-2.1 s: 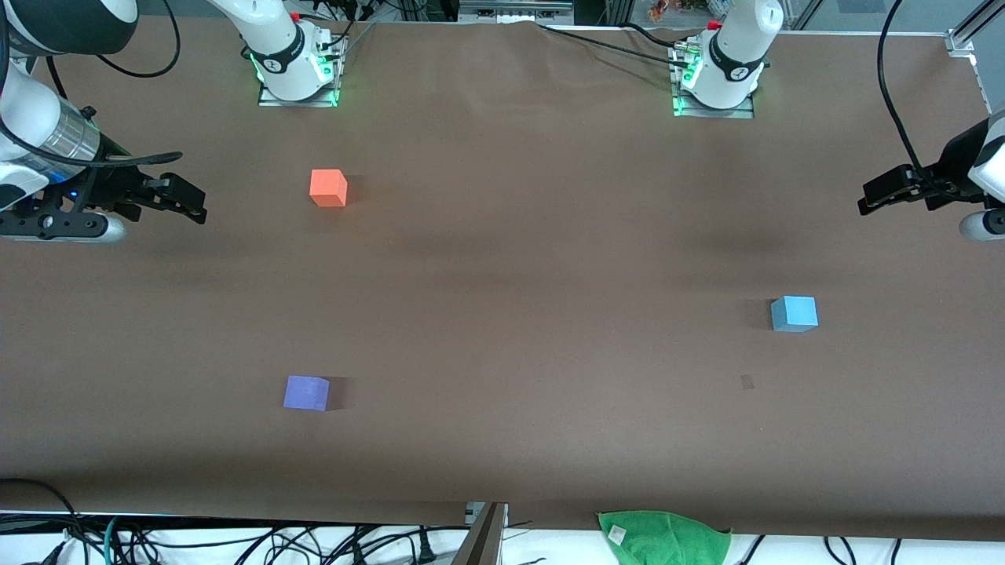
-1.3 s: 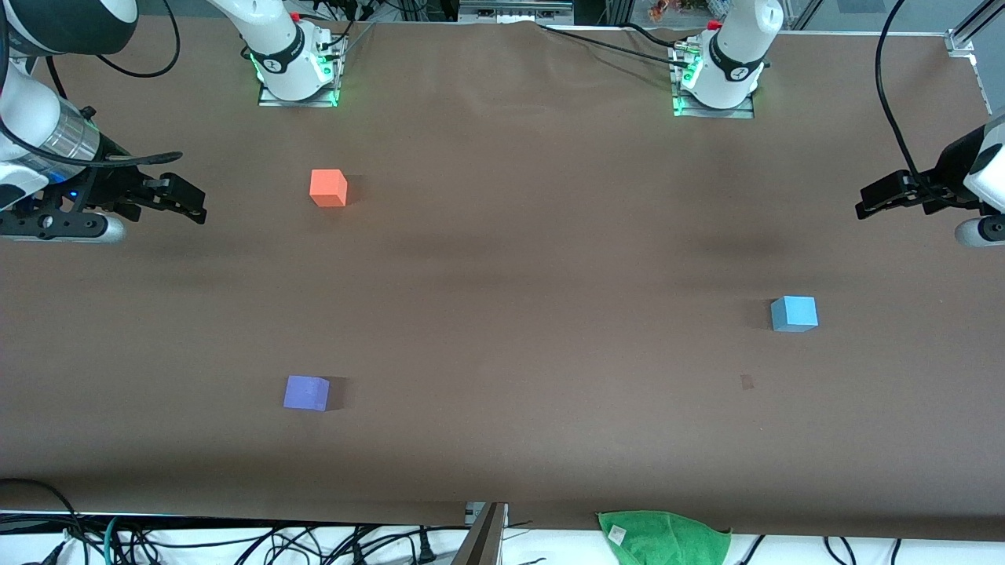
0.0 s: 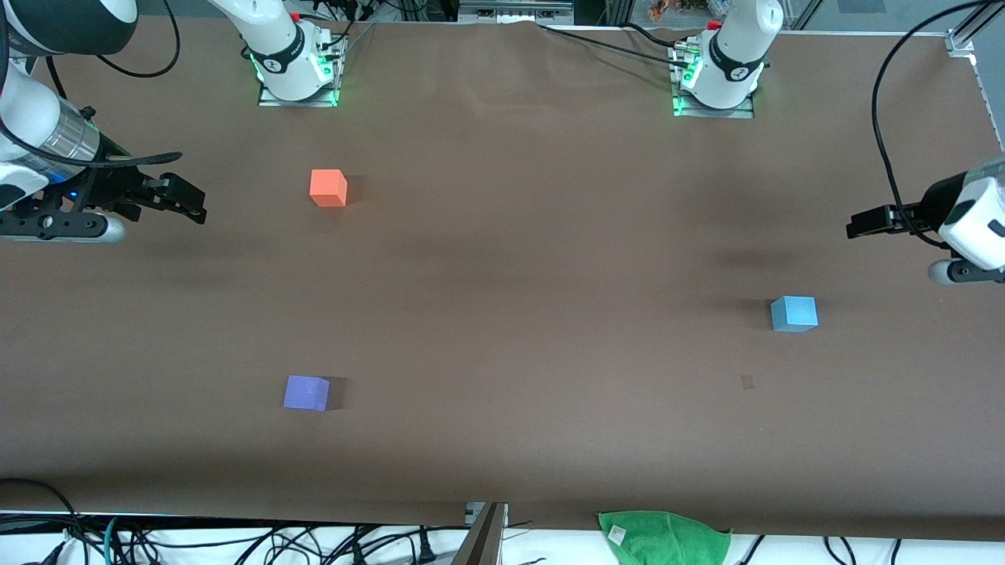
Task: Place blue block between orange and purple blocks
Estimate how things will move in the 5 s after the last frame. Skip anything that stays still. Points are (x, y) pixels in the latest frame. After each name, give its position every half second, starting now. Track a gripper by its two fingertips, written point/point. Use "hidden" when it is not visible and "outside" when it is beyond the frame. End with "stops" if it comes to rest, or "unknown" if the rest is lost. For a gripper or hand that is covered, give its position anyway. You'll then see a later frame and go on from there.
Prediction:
light blue block: (795, 314) (795, 314) (795, 314) (795, 314) (795, 314) (774, 316) (705, 315) (605, 303) (529, 292) (520, 286) (512, 280)
robot's left gripper: (851, 232)/(907, 228) (826, 270)/(875, 268) (797, 303)/(841, 302) (781, 311)/(823, 313) (780, 311)/(818, 313) (779, 315)/(804, 317) (692, 316)/(718, 316) (556, 288)/(583, 287) (513, 288)/(538, 287) (500, 279)/(524, 275) (495, 291)/(537, 281)
robot's right gripper: (141, 216)/(201, 218) (141, 216)/(201, 218) (141, 216)/(201, 218) (141, 216)/(201, 218) (141, 216)/(201, 218) (141, 216)/(201, 218) (141, 216)/(200, 218) (141, 216)/(200, 218) (142, 216)/(201, 218) (147, 220)/(206, 221) (158, 229)/(216, 230)

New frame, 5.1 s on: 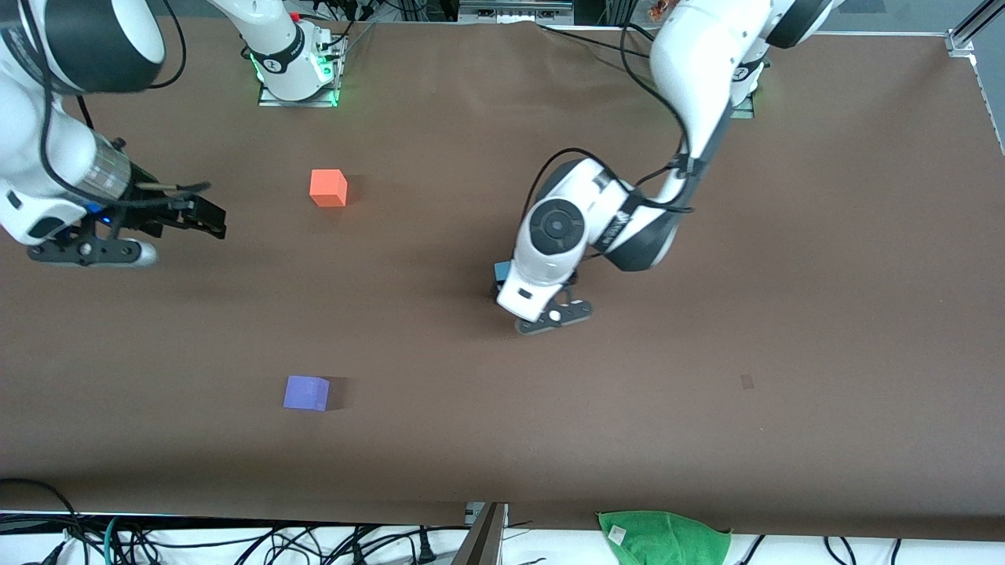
light blue block: (510, 279) (510, 279) (510, 279) (510, 279) (510, 279) (510, 279) (510, 279) hidden hidden hidden (325, 280)
robot's left gripper: (508, 297)/(551, 285) (610, 311)/(660, 294) (776, 284)/(834, 275) (847, 225)/(909, 219) (842, 200)/(902, 195) (848, 199)/(908, 194) (855, 207)/(915, 201) (861, 209)/(920, 202) stops
robot's right gripper: (163, 232)/(221, 233) (206, 248)/(260, 247) (298, 270)/(346, 265) (450, 292)/(493, 289) (472, 298)/(513, 298) (482, 295)/(523, 299) (495, 287)/(537, 288) (491, 277)/(530, 275) (429, 306)/(458, 304) (318, 296)/(347, 291) (311, 279)/(337, 275)

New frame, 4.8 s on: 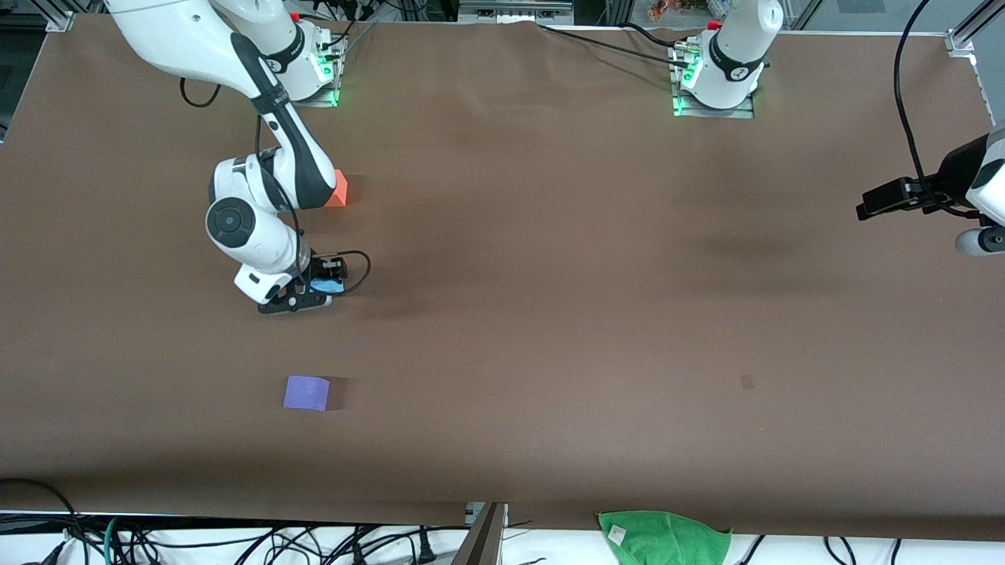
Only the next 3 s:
robot's right gripper: (312, 284)/(338, 279) (309, 281)/(334, 279) (308, 285)/(334, 283) (291, 297)/(331, 295) (253, 274)/(300, 269) (169, 210)/(225, 204) (129, 188)/(192, 184)

